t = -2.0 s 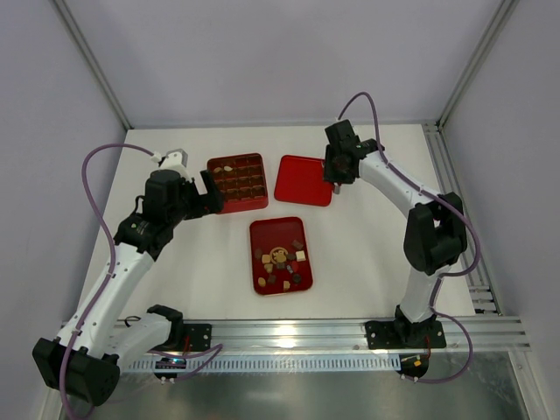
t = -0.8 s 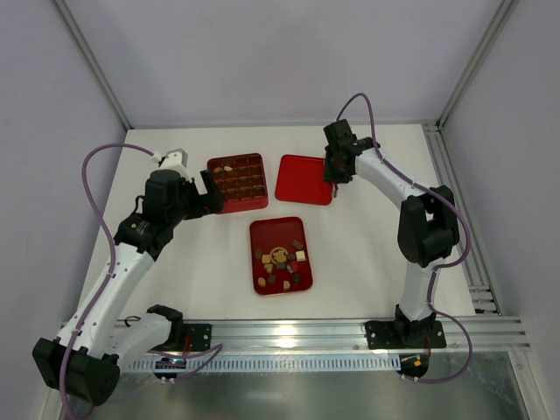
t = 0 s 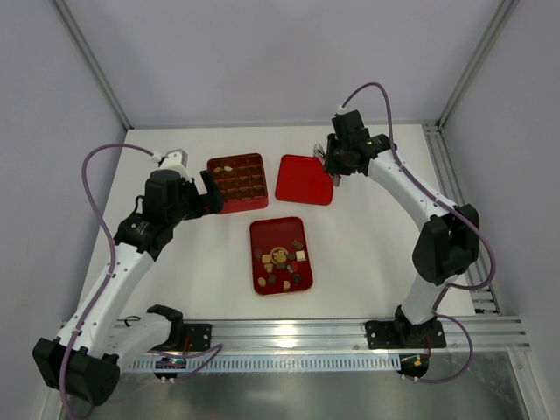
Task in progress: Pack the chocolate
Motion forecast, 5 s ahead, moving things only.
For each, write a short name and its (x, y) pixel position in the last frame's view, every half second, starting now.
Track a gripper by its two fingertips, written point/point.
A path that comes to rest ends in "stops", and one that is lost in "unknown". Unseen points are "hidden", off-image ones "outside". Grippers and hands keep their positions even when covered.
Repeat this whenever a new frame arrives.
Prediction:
metal tongs: (327, 165) (280, 165) (258, 169) (256, 172) (256, 171) (263, 170) (290, 190) (311, 241) (316, 260) stops
dark chocolate piece: hidden (243, 146) (242, 152) (242, 160) (242, 164) stops
robot's right gripper: (324, 170)/(330, 171) (275, 164)/(281, 163) (256, 179)/(263, 178) (254, 178)/(260, 177) (252, 177)/(262, 176) (256, 174)/(266, 173) (289, 196)/(299, 194) (309, 248)/(319, 245) (313, 268)/(323, 263) (318, 264)/(328, 259) (316, 264)/(326, 259)

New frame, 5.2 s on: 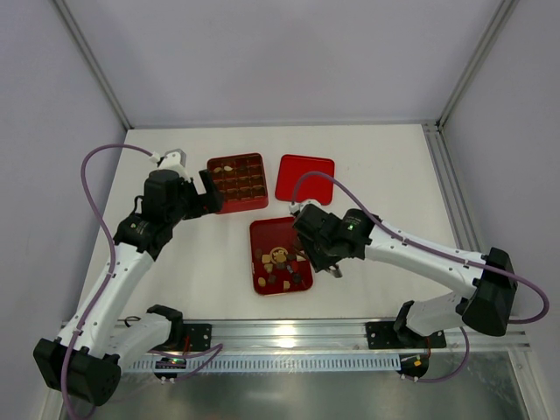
metal tongs: (316, 260) (316, 260) (314, 260) (310, 251) (307, 247) (305, 244) (306, 244) (307, 246) (306, 244) (303, 238) (285, 206)
brown rectangular chocolate: (297, 244) (297, 244) (296, 243) (294, 242) (293, 241) (292, 240) (292, 240) (290, 238) (288, 235) (282, 228) (262, 194)
robot's right gripper: (315, 265)/(325, 259) (314, 265)/(324, 260) (313, 264)/(321, 260) (306, 249)/(313, 245) (302, 248)/(311, 243) (302, 248)/(312, 243) (305, 251)/(315, 246) (307, 252)/(314, 248) (306, 250)/(313, 246) (303, 243)/(309, 239) (284, 209)/(291, 206)

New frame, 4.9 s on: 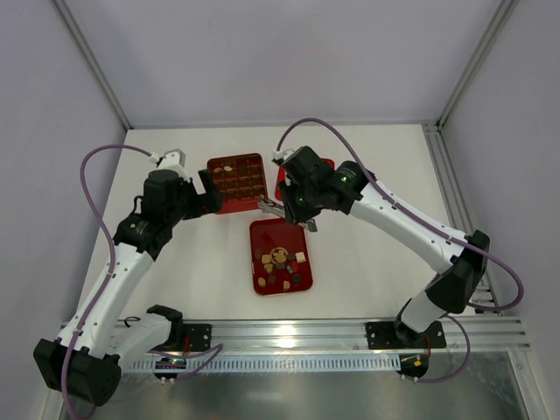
metal tongs: (287, 214) (277, 178) (270, 167) (270, 168) (271, 169) (283, 175) (298, 241) (308, 261) (309, 262) (309, 266) (309, 272)
brown rectangular chocolate: (263, 202) (258, 165) (255, 154) (255, 156) (255, 164) stops
robot's right gripper: (289, 219)/(295, 216) (275, 181)/(282, 179) (269, 173)/(275, 171) (268, 173)/(276, 172) (267, 173)/(276, 171) (278, 179)/(287, 177) (299, 250)/(307, 245) (306, 267)/(315, 262) (307, 268)/(315, 262) (307, 272)/(316, 266) (307, 278)/(316, 272)

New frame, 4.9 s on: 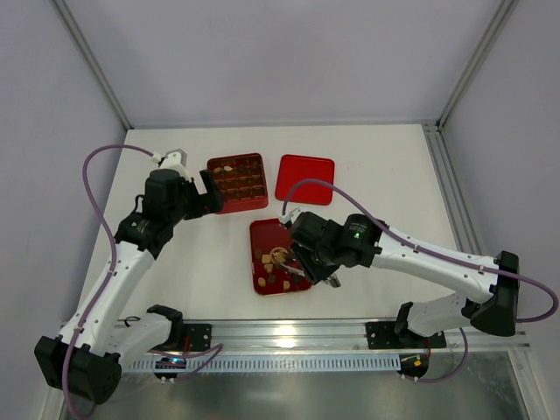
metal tongs: (309, 271) (307, 274) (306, 277) (305, 274) (305, 273) (304, 275) (302, 274) (301, 273) (302, 272) (300, 267) (287, 238)
dark square chocolate: (281, 266) (281, 266) (281, 266) (281, 266) (281, 266) (281, 266) (280, 265) (280, 265) (280, 263) (277, 259) (263, 226)
robot's right gripper: (308, 278)/(316, 271) (306, 280)/(314, 273) (304, 283)/(312, 277) (302, 281)/(311, 274) (304, 279)/(313, 272) (303, 281)/(311, 274) (300, 281)/(308, 274) (301, 278)/(309, 272) (302, 277)/(308, 272) (301, 274)/(307, 268) (294, 256)/(301, 251)

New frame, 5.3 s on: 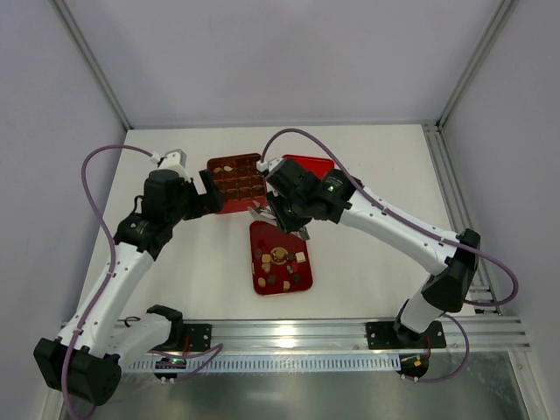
metal tongs: (279, 220) (264, 186) (241, 175) (235, 180) (233, 183) (233, 183) (241, 191) (267, 216) (293, 242) (308, 259) (305, 264)
dark square chocolate: (255, 207) (245, 172) (220, 159) (216, 164) (215, 169) (216, 175) (218, 179) stops
robot's left gripper: (194, 201)/(223, 195) (192, 200)/(221, 194) (185, 199)/(214, 191) stops
robot's right gripper: (280, 227)/(288, 223) (262, 190)/(269, 187) (242, 181)/(249, 179) (237, 187)/(244, 185) (234, 188)/(241, 186) (233, 191)/(242, 188) (235, 187)/(244, 184) (281, 197)/(292, 193) (307, 258)/(317, 252) (305, 266)/(315, 259) (304, 270)/(314, 262)

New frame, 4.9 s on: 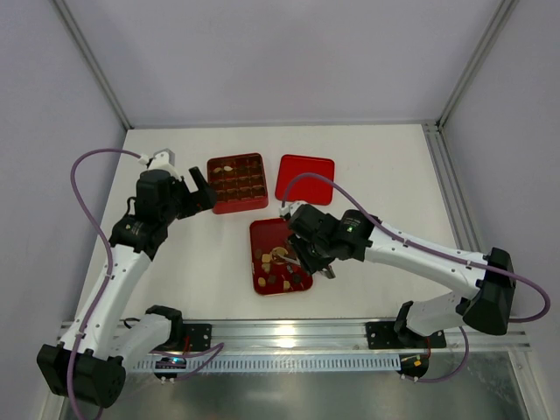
metal tongs: (305, 263) (304, 265) (304, 263) (304, 258) (300, 245) (272, 211) (253, 188) (246, 185) (247, 187) (262, 187) (272, 186)
round caramel chocolate: (279, 255) (279, 253) (279, 251) (280, 247) (275, 231) (248, 196) (235, 174) (229, 172) (230, 178) stops
robot's right gripper: (304, 268)/(314, 261) (303, 271)/(312, 264) (304, 269)/(311, 264) (303, 263)/(310, 258) (301, 253)/(308, 249) (276, 219)/(283, 215) (252, 193)/(260, 190) (246, 190)/(253, 187) (243, 192)/(253, 188) (242, 188)/(252, 185) (280, 199)/(290, 196)

